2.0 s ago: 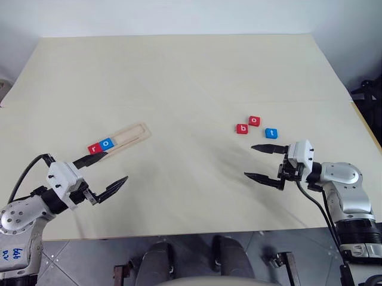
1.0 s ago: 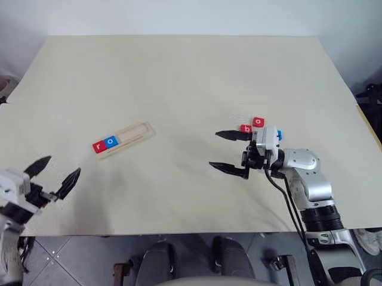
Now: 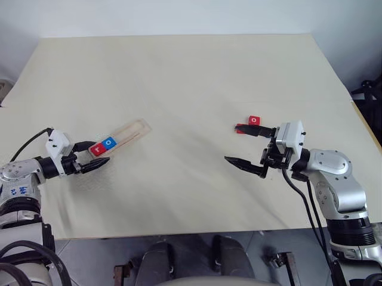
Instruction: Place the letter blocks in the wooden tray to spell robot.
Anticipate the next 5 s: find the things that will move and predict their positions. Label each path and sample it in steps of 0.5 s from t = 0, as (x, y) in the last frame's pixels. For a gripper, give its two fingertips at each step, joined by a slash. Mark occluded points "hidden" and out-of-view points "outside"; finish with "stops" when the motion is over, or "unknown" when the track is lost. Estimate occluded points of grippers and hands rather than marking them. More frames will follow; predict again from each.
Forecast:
wooden tray: (120, 139) (148, 150) (200, 171) (198, 169) (197, 168) (199, 168) (199, 168) (198, 168) (197, 168) stops
red r block: (98, 150) (126, 156) (175, 169) (175, 167) (173, 166) (175, 165) (175, 165) (174, 165) (173, 165) stops
blue o block: (109, 143) (137, 152) (188, 169) (187, 166) (186, 166) (188, 165) (187, 165) (187, 165) (185, 165) stops
red b block: (242, 129) (243, 129) (244, 129) (246, 129) (244, 129) (246, 129) (246, 129) (245, 129) (244, 128) (242, 127) (247, 139)
left gripper: (97, 143)/(110, 158) (126, 148)/(135, 167) (178, 160)/(179, 183) (172, 156)/(175, 179) (148, 147)/(157, 172) (152, 141)/(162, 167) (152, 141)/(164, 167) (153, 141)/(165, 167) (153, 141)/(166, 168) (152, 141)/(166, 168) (158, 142)/(170, 170)
right gripper: (234, 127)/(224, 157) (251, 136)/(239, 164) (280, 154)/(263, 177) (284, 148)/(264, 168) (268, 115)/(247, 128) (283, 125)/(261, 138) (279, 123)/(256, 135) (275, 121)/(251, 132) (261, 119)/(242, 130) (246, 119)/(236, 130) (250, 132)/(243, 142)

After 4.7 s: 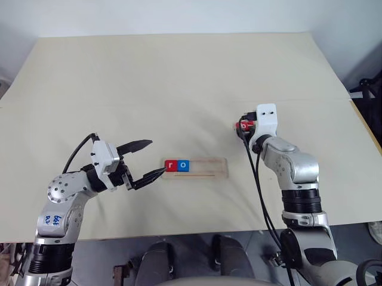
red b block: (242, 126) (251, 147) (259, 163) (261, 164) (260, 164) (251, 162) (224, 161) (202, 163) (199, 161) stops
left gripper: (152, 141)/(167, 168) (162, 143)/(173, 171) (169, 145)/(178, 174) (171, 150)/(178, 179) (175, 157)/(179, 189) (169, 158)/(174, 190) (157, 160)/(165, 190) (149, 163)/(159, 191) (149, 162)/(160, 190) (152, 160)/(162, 189) (154, 159)/(165, 188)
right gripper: (243, 119)/(237, 129) (255, 141)/(247, 150) (266, 158)/(254, 168) (270, 157)/(256, 174) (265, 156)/(264, 176) (252, 155)/(252, 169) (225, 155)/(226, 168) (205, 156)/(204, 170) (209, 150)/(208, 171) (208, 152)/(206, 169) (200, 162)/(200, 165)

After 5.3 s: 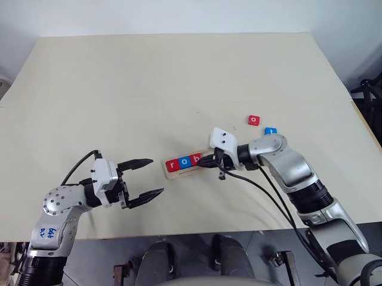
red o block: (254, 120) (253, 120) (253, 120) (253, 120) (256, 121) (255, 121) (258, 121) (257, 121) (251, 119) (251, 124) (257, 152)
left gripper: (153, 160)/(164, 189) (153, 159)/(164, 187) (153, 157)/(164, 185) (152, 155)/(164, 184) (156, 151)/(166, 178) (163, 146)/(172, 172) (166, 143)/(175, 170) stops
right gripper: (197, 161)/(196, 164) (196, 157)/(195, 160) (196, 152)/(196, 155) (196, 148)/(196, 150) (255, 145)/(242, 160) (306, 159)/(283, 173) (291, 131)/(268, 141) (266, 112)/(248, 125) (254, 112)/(244, 121) (254, 117)/(245, 126) (264, 144)/(253, 155)

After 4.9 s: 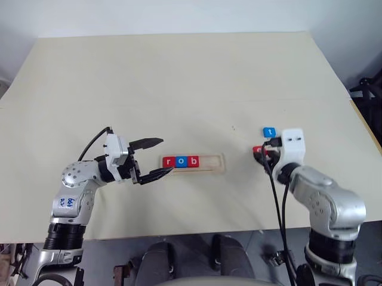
red o block: (258, 151) (253, 158) (254, 160) (252, 158) (229, 158) (207, 159) stops
left gripper: (164, 140)/(174, 167) (165, 145)/(174, 173) (169, 151)/(176, 181) (167, 151)/(174, 182) (161, 153)/(170, 183) (156, 155)/(167, 184) (156, 154)/(167, 182) (160, 148)/(171, 175) (166, 144)/(176, 171) stops
right gripper: (264, 145)/(254, 154) (265, 141)/(251, 161) (254, 145)/(252, 169) (250, 150)/(251, 165) (229, 151)/(229, 164) (207, 152)/(205, 164) (223, 143)/(219, 163) (271, 155)/(257, 173) (301, 149)/(277, 160) (283, 126)/(263, 135) (268, 124)/(256, 132)

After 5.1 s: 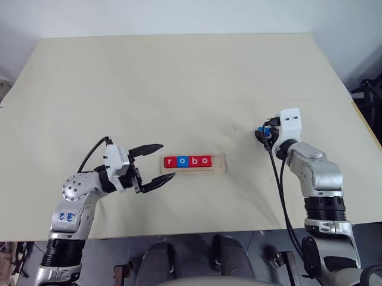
blue t block: (264, 132) (255, 159) (253, 166) (252, 167) (247, 165) (223, 155) (220, 157) (218, 159) stops
left gripper: (164, 145)/(175, 173) (166, 147)/(176, 174) (167, 149)/(176, 177) (169, 154)/(176, 185) (166, 157)/(175, 188) (158, 156)/(169, 186) (156, 155)/(168, 184) (154, 154)/(167, 182) (152, 153)/(166, 181) (148, 154)/(162, 181) (144, 154)/(157, 182)
right gripper: (266, 124)/(255, 132) (262, 152)/(246, 159) (259, 150)/(245, 169) (260, 158)/(258, 180) (248, 159)/(247, 172) (224, 147)/(225, 161) (226, 145)/(227, 160) (228, 143)/(229, 158) (231, 149)/(232, 160) (237, 152)/(237, 165) (243, 155)/(243, 170)

